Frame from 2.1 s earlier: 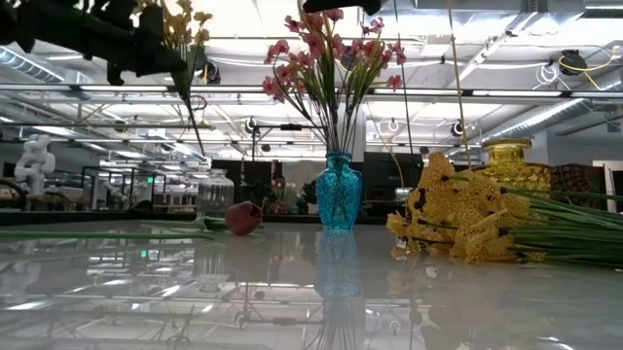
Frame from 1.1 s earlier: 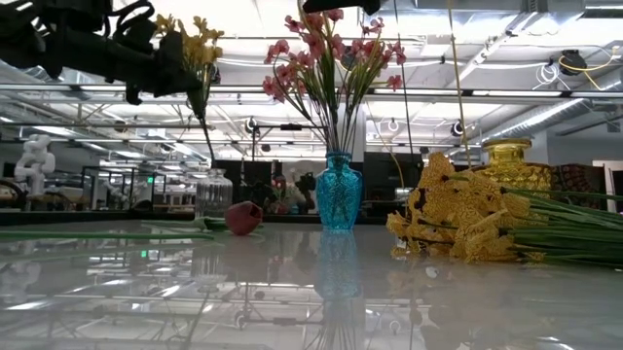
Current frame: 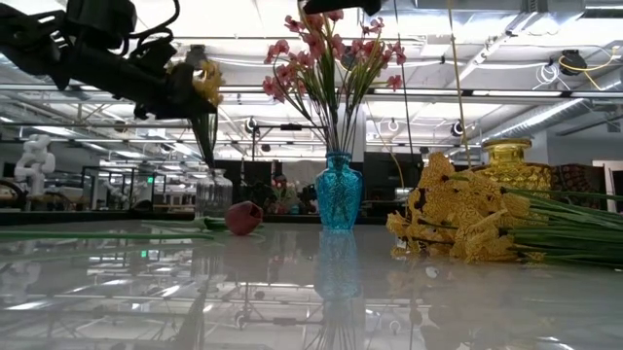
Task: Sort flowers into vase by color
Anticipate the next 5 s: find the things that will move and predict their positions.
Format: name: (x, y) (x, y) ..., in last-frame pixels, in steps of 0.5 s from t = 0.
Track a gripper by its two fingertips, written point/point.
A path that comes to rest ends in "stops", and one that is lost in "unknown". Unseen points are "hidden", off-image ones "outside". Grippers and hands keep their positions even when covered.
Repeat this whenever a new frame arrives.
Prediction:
robot's left gripper: (203, 113)/(216, 109) (178, 111)/(192, 107) (162, 94)/(173, 82) (168, 71)/(168, 47) (171, 36)/(158, 3) (184, 43)/(173, 10) (199, 58)/(192, 29) (200, 58)/(192, 29) (200, 58)/(192, 29) (199, 56)/(191, 27) (195, 49)/(187, 18)
robot's right gripper: (301, 0)/(308, 12) (306, 7)/(313, 19) (310, 8)/(317, 20) (324, 20)/(329, 31) (411, 75)/(419, 75) (478, 163)/(485, 156) (464, 197)/(477, 188) (464, 221)/(484, 212) (464, 227)/(476, 223) (459, 223)/(461, 222) (446, 153)/(447, 153)

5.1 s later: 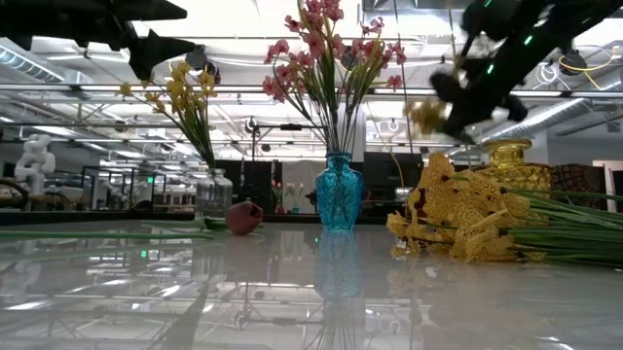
yellow flower bunch: (436, 121) (453, 44) hidden hidden hidden hidden hidden (221, 12) (212, 13) (201, 16) (193, 17)
robot's left gripper: (196, 47)/(187, 17) (198, 43)/(191, 13) (207, 29)/outside (208, 2)/outside outside outside outside outside outside (195, 15)/(193, 13) (199, 24)/(199, 23)
robot's right gripper: (446, 129)/(447, 129) (441, 23)/(442, 23) outside outside outside outside outside outside outside outside outside

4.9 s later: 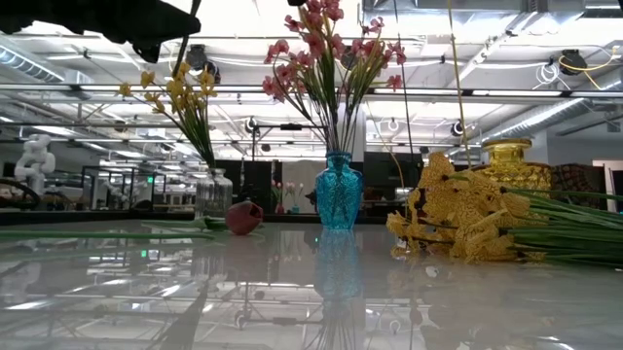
yellow flower bunch: (192, 17) (200, 17) (217, 24) (224, 27) (222, 27) (219, 27) (206, 25) (193, 23) (187, 20) (214, 12) (233, 11)
robot's left gripper: (198, 24)/(197, 22) (201, 22)/(197, 14) outside outside outside outside outside outside outside outside outside

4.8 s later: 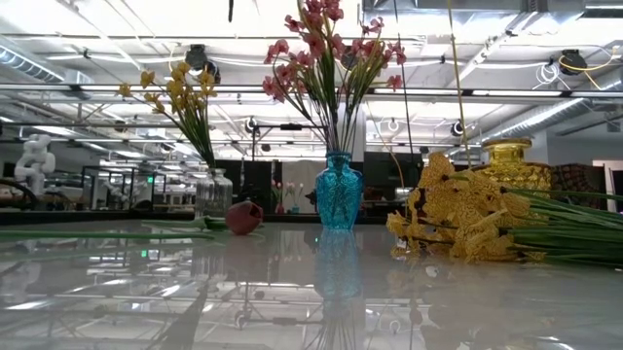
yellow flower bunch: (231, 8) (236, 14) (245, 17) (248, 18) (246, 19) (237, 20) (215, 22) (224, 46) (227, 68) (232, 84) (235, 103)
robot's left gripper: outside outside outside outside outside outside (223, 10)/(223, 9) (227, 52)/(228, 51) (229, 69)/(230, 69) (237, 91)/(238, 90) (233, 100)/(239, 99)
robot's right gripper: outside outside outside outside outside outside outside/(250, 8) outside/(270, 6) outside stops

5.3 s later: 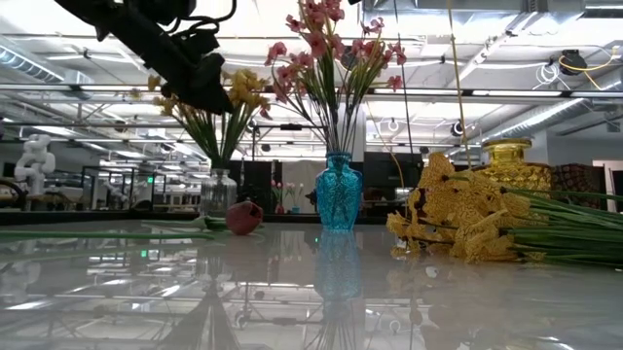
robot's left gripper: (222, 112)/(233, 110) (204, 67)/(214, 58) outside outside (205, 71)/(178, 50) (231, 77)/(213, 58) (237, 76)/(228, 52) (241, 67)/(233, 40) outside outside outside
robot's right gripper: outside outside outside (406, 4)/(397, 30) (474, 127)/(464, 150) outside/(612, 163) outside outside outside outside outside

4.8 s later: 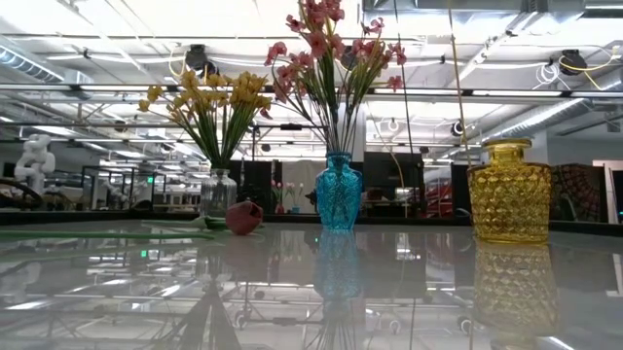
yellow flower bunch: hidden (252, 12) (250, 12) (231, 10) hidden hidden hidden hidden hidden hidden (165, 31)

